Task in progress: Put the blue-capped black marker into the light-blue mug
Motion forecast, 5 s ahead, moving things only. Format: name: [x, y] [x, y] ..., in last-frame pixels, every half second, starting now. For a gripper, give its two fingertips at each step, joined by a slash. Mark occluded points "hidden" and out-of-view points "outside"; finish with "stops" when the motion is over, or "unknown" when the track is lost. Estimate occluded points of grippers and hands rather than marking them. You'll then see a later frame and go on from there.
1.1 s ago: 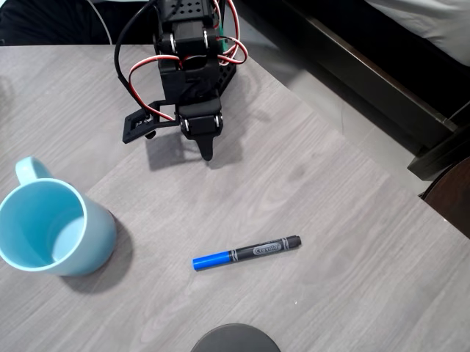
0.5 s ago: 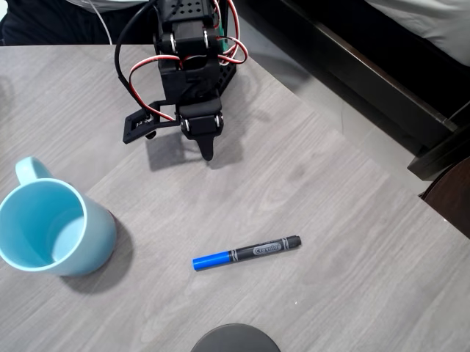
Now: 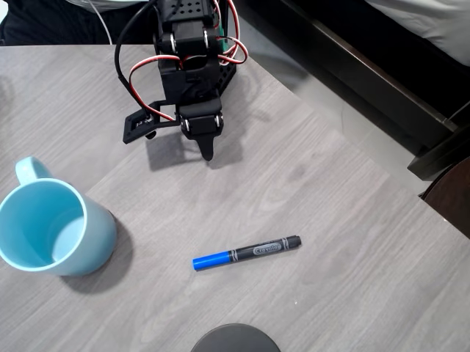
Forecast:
blue-capped black marker: [247, 252] [247, 252] [247, 252] [247, 252] [247, 253] [246, 254] [246, 255] [197, 255] [144, 257] [99, 260] [62, 260]
black robot gripper: [208, 160]/[207, 155] [209, 160]/[209, 155] [209, 160]/[209, 155] [216, 163]/[215, 157] [229, 186]/[227, 178] [243, 222]/[240, 210] [257, 258]/[254, 241] [205, 265]/[204, 250] [147, 267]/[153, 256] [97, 271]/[109, 262] [72, 264]/[88, 258]

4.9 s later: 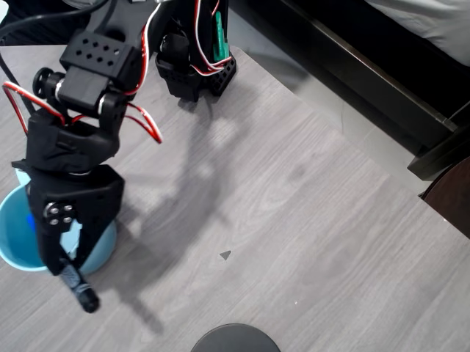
blue-capped black marker: [62, 263] [61, 247] [60, 235] stops
black robot gripper: [57, 274]/[75, 268] [133, 227]/[141, 220] [198, 187]/[197, 180] [213, 177]/[211, 170] [212, 171]/[211, 165] [207, 161]/[206, 155] stops

